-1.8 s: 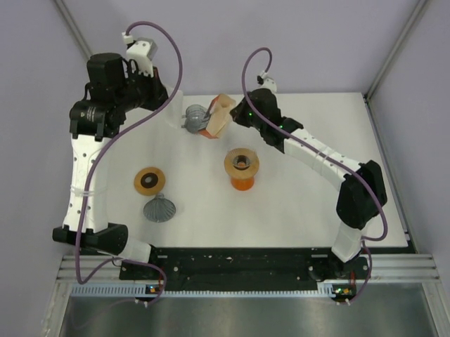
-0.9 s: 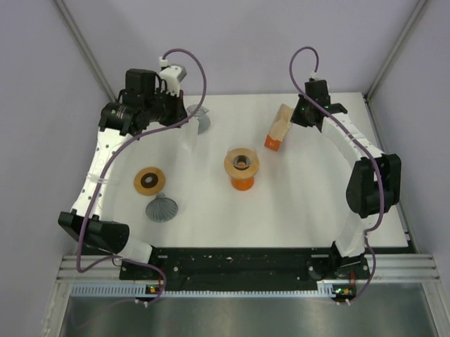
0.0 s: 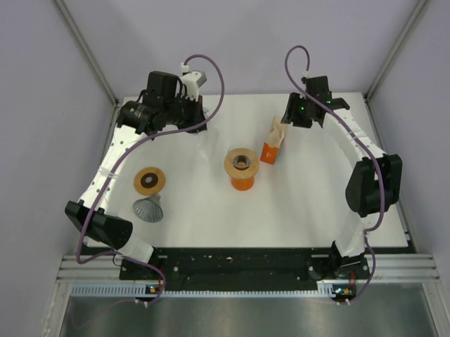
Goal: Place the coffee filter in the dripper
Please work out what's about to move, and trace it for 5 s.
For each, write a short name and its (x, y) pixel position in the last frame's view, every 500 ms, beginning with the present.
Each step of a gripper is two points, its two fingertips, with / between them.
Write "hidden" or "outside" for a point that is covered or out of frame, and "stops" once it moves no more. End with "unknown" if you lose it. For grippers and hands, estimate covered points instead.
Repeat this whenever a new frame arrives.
white paper coffee filter: (207, 143) (214, 138) (214, 138) (219, 131) (229, 128) (235, 125) (239, 124) (236, 124) (237, 124) (240, 125) (239, 137)
grey ribbed dripper cone: (148, 209) (157, 209) (164, 207) (161, 208) (154, 209) (152, 209) (157, 209) (164, 207) (161, 208) (154, 209) (151, 209)
robot's left gripper: (208, 126)/(208, 126) (214, 122)/(214, 122) (214, 121)/(214, 121) (213, 122)/(213, 122) (210, 125)/(220, 129) (218, 127)/(229, 129) (224, 128)/(224, 128) (224, 132)/(224, 132) (220, 131)/(220, 131) (212, 129)/(220, 133) (208, 120)/(220, 126)
robot's right gripper: (283, 122)/(293, 124) (226, 122)/(246, 111) (210, 138)/(223, 129) (228, 126)/(229, 125) (241, 118)/(242, 117) (243, 111)/(244, 111) (252, 112)/(252, 112) (244, 116)/(250, 113) (249, 114)/(250, 114) (253, 117)/(254, 116) (252, 128)/(252, 128)

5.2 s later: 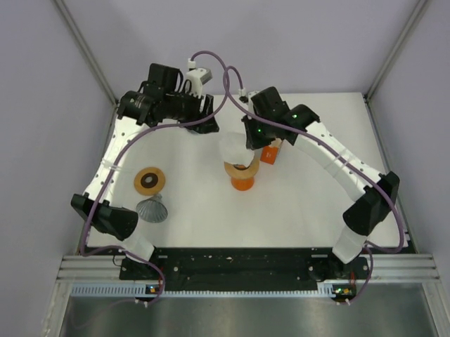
grey ribbed dripper cone: (152, 209) (160, 209) (165, 207) (160, 208) (152, 209) (154, 209) (158, 209) (164, 208) (163, 208) (156, 209) (151, 209)
robot's left gripper: (206, 123)/(218, 129) (211, 137)/(221, 139) (213, 137)/(223, 140) (216, 144)/(225, 143) (219, 149)/(226, 148) (220, 149)/(226, 148) (221, 149)/(227, 148) (216, 143)/(224, 143) (195, 133)/(204, 132) (190, 131)/(199, 130) (186, 130)/(195, 128)
robot's right gripper: (248, 146)/(248, 146) (246, 150)/(254, 147) (241, 135)/(251, 131) (242, 152)/(243, 152) (240, 158)/(240, 158) (240, 158)/(241, 158) (240, 149)/(241, 149) (242, 146)/(242, 146) (226, 200)/(226, 200) (236, 204)/(236, 204) (238, 191)/(238, 191)

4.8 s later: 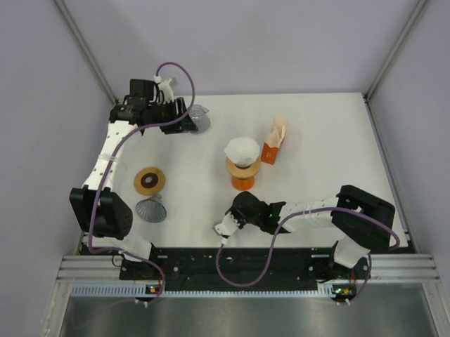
white paper coffee filter: (242, 151) (243, 148) (248, 136) (254, 128) stops
orange carafe with wood-collared dripper: (243, 169) (243, 166) (248, 155) (252, 148) stops
grey glass pitcher: (196, 119) (196, 119) (196, 119) (196, 119) (196, 119) (196, 119) (197, 124) (200, 151) (214, 181) (222, 192) (224, 192)
grey ribbed dripper cone: (151, 209) (151, 209) (158, 209) (164, 207) (162, 208) (158, 209) (152, 209) (154, 209) (159, 209) (164, 207) (163, 208)
robot's left gripper: (188, 130)/(197, 129) (182, 129)/(191, 128) (179, 129)/(189, 128) (175, 129)/(185, 128) (169, 109)/(183, 109) (176, 108)/(189, 107) (188, 114)/(189, 114) (189, 141)/(189, 141) (212, 171)/(212, 171) (218, 178)/(220, 180) (218, 162)/(226, 172)
robot's right gripper: (236, 197)/(236, 196) (239, 188)/(239, 188) (238, 169)/(238, 169) (234, 160)/(234, 160) (215, 170)/(213, 147) (222, 182)/(228, 155) (234, 183)/(246, 154) (237, 176)/(252, 148) (238, 173)/(255, 145) (241, 174)/(259, 146) (242, 178)/(259, 150)

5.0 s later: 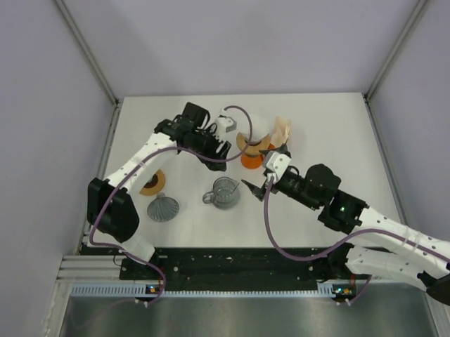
wooden ring holder: (150, 180) (150, 180) (150, 180) (150, 180) (150, 180) (150, 180) (153, 169) (163, 138) (190, 135) (206, 143) (205, 143)
grey ribbed dripper cone: (163, 208) (160, 209) (153, 209) (152, 209) (157, 209) (160, 209) (157, 209) (151, 209) (153, 209) (159, 209) (158, 209)
robot's left gripper: (216, 159)/(225, 169) (152, 147)/(170, 151) (138, 173)/(147, 175) (140, 174)/(146, 176) (141, 173)/(149, 175) (142, 177)/(148, 179) (146, 178)/(146, 178) (158, 139)/(158, 139) (188, 131)/(188, 131) (207, 140)/(207, 140) (208, 142)/(208, 142)
robot's right gripper: (242, 178)/(259, 151) (249, 181)/(267, 157) (254, 178)/(273, 155) (254, 179)/(272, 156) (254, 180)/(272, 157) (254, 180)/(271, 157) (253, 180)/(270, 156) (240, 170)/(256, 143) (216, 151)/(229, 120) (205, 146)/(217, 115) (209, 131)/(211, 126)

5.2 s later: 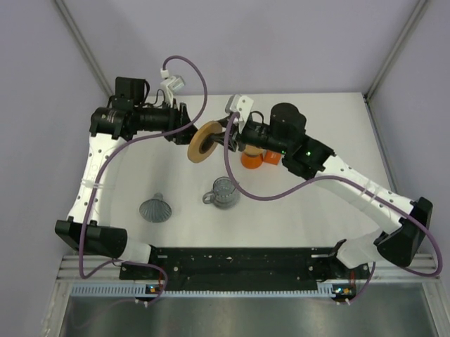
wooden ring holder: (205, 141) (214, 158) (218, 174) (222, 184) stops
grey ribbed dripper cone: (155, 209) (151, 209) (153, 209) (158, 209) (157, 209) (153, 209) (151, 208) (156, 205) (163, 185) (170, 158) (174, 146)
robot's left gripper: (197, 133)/(205, 138) (156, 124)/(171, 123) (150, 130)/(166, 128) (150, 130)/(165, 128) (150, 130)/(165, 128) (148, 135)/(163, 136) (135, 191)/(148, 202) (137, 199)/(148, 210) (150, 198)/(150, 198) (162, 162)/(162, 162) (167, 159)/(167, 159)
robot's right gripper: (211, 132)/(215, 124) (220, 152)/(225, 145) (221, 166)/(225, 159) (226, 179)/(229, 173) (227, 180)/(231, 171) (223, 181)/(227, 170) (223, 178)/(227, 165) (228, 187)/(231, 172) (228, 182)/(231, 165) (209, 166)/(217, 151) (181, 154)/(192, 144)

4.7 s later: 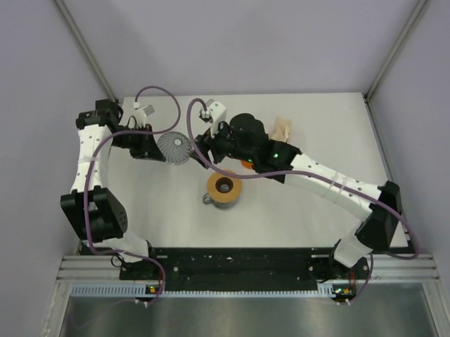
grey ribbed dripper cone: (174, 148) (174, 145) (190, 155) (209, 170) (223, 179) stops
robot's left gripper: (165, 159)/(165, 159) (168, 159)/(168, 159) (159, 155)/(168, 156) (160, 150)/(171, 152) (179, 154)/(189, 158) (194, 168)/(203, 170) (207, 175)/(208, 175) (209, 175)/(209, 175) (210, 176)/(210, 176) (209, 175)/(211, 176) (210, 168)/(213, 169)
robot's right gripper: (190, 154)/(202, 141) (187, 145)/(188, 145) (199, 152)/(200, 152) (224, 171)/(225, 171) (233, 175)/(234, 175) (231, 179)/(232, 178) (230, 178)/(232, 176) (230, 176)/(236, 172) (232, 175)/(240, 169) (232, 172)/(233, 172) (229, 173)/(230, 173)

